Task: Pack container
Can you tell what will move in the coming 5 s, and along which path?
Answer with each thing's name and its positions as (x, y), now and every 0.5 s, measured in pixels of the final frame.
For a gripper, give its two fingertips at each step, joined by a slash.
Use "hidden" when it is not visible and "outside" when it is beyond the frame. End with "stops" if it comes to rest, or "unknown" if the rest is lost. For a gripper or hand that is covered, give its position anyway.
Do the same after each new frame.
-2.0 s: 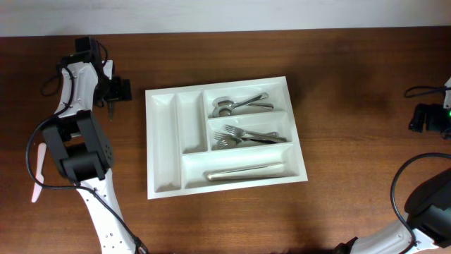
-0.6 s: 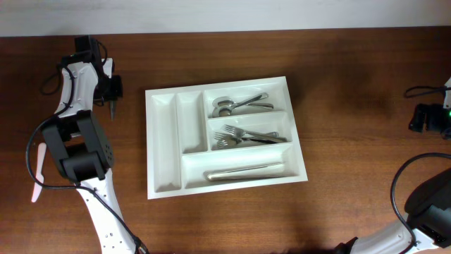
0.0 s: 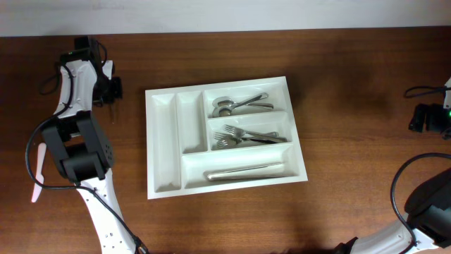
small metal teaspoon: (113, 103) (113, 91) (145, 87) (157, 101) (169, 114) (173, 121) (171, 142) (170, 147) stops
robot's left gripper: (114, 101)/(114, 101) (117, 87)/(117, 87) (149, 83)/(149, 83) (149, 126)/(149, 126) (172, 110)/(172, 110) (175, 119)/(175, 119) (172, 142)/(172, 142) (164, 140)/(168, 139) (148, 120)/(175, 118) (72, 100)/(109, 92) (58, 88)/(94, 84)

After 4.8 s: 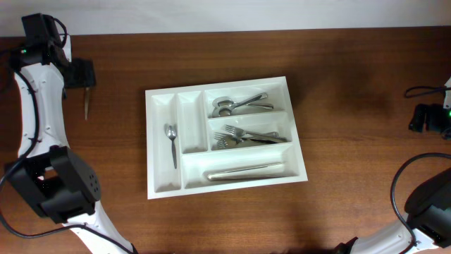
robot's left gripper: (51, 83)/(88, 78) (72, 104)/(105, 100) (68, 100)/(101, 96) (74, 96)/(106, 92) (79, 102)/(110, 98) (78, 99)/(108, 95) (79, 99)/(109, 95) (79, 99)/(109, 94) (75, 102)/(104, 95) (77, 99)/(102, 95) (87, 96)/(93, 95)

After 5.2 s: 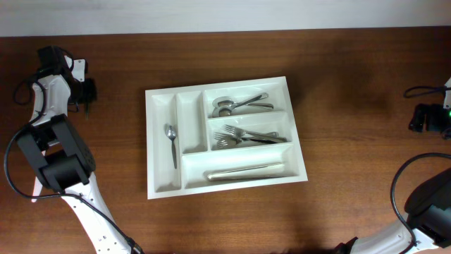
small metal teaspoon: (87, 100) (85, 98) (82, 93) (93, 92) (107, 92) (118, 93) (135, 119) (156, 127) (160, 138) (163, 136) (165, 163)
robot's left gripper: (88, 96)/(91, 96) (87, 94)/(89, 94) (81, 86)/(82, 85) (92, 91)/(94, 91) (113, 91)/(115, 91) (116, 83)/(118, 83) (140, 117)/(142, 116) (157, 126)/(159, 125) (161, 138)/(162, 138) (161, 133)/(164, 132) (161, 131)/(165, 130)

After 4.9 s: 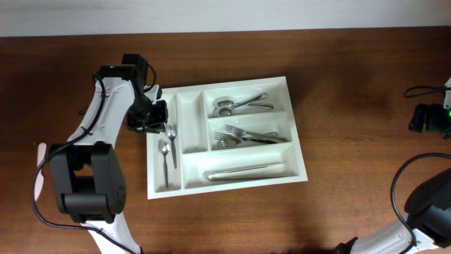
robot's left gripper: (160, 131)/(164, 130) (136, 113)/(159, 107) (49, 139)/(86, 125) (3, 171)/(42, 152) outside/(27, 143) (17, 163)/(51, 154) (26, 168)/(58, 160) (16, 181)/(47, 173) (19, 171)/(49, 166) (31, 162)/(53, 160) (38, 163)/(50, 162)

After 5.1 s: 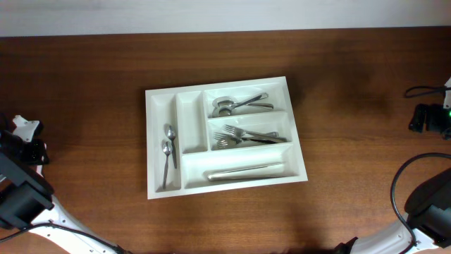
pale pink plastic knife: (39, 172) (41, 172) (43, 171) (49, 157) (66, 109) (130, 94) (178, 100) (195, 111) (196, 121) (195, 126) (195, 126)
robot's left gripper: (38, 163)/(50, 162) (41, 163)/(47, 162) (42, 163)/(46, 163) (51, 154)/(54, 153) (68, 99)/(72, 98) (132, 84)/(136, 83) (181, 87)/(185, 86) (195, 103)/(199, 102) (194, 115)/(197, 114) (190, 114)/(198, 112) (183, 108)/(199, 105)

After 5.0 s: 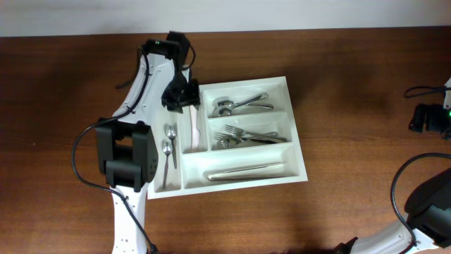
robot's left gripper: (183, 108)/(199, 105) (155, 66)/(192, 66) (109, 70)/(158, 71) (88, 166)/(138, 164) (105, 193)/(149, 189) (106, 181)/(150, 180) (120, 157)/(162, 167) (111, 152)/(155, 160) (122, 153)/(161, 162) (121, 158)/(159, 164) (119, 158)/(158, 164)

